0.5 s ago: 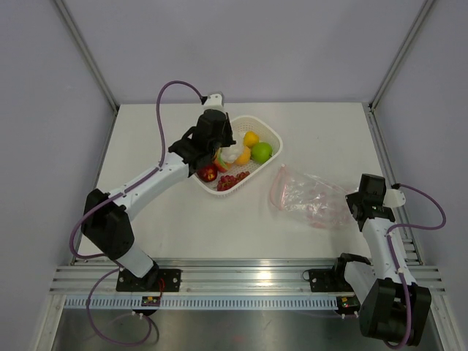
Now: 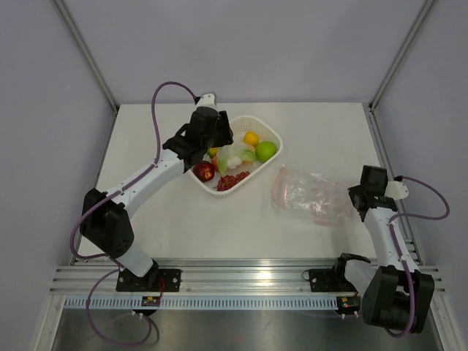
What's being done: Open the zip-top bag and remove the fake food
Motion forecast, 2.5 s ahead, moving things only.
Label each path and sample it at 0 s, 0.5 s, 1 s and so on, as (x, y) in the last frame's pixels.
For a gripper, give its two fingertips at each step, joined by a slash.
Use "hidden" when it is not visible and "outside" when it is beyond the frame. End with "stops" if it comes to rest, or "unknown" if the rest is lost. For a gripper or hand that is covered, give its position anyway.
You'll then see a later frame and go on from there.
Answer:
clear zip-top bag with pink seal: (312, 195) (317, 181) (321, 178) stops
robot's left gripper: (219, 135)/(232, 133) (205, 129)/(220, 127) (196, 148)/(212, 146) (181, 170)/(203, 169) (173, 196)/(193, 197) (173, 201)/(193, 202)
robot's right gripper: (355, 194)/(355, 194) (357, 171)/(357, 171) (351, 151)/(361, 171) (347, 150)/(363, 168) (336, 186)/(354, 194) (327, 188)/(344, 196)

